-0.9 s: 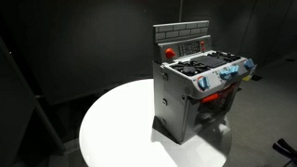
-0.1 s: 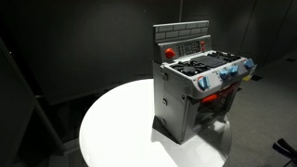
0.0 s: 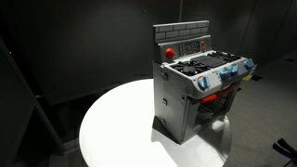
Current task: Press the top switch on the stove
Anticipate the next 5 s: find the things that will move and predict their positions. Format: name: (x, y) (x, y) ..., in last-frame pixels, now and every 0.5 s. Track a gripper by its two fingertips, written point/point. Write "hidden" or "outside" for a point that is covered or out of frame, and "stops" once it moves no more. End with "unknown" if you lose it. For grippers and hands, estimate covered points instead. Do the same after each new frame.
robot gripper: outside (279, 46)/(286, 40) (246, 40)/(258, 33) (240, 41)/(252, 34) (235, 43)/(247, 36) (225, 41)/(237, 35) (216, 42)/(230, 37) (209, 43)/(223, 39) (205, 44)/(218, 39) (204, 44)/(217, 40) (207, 46)/(220, 42)

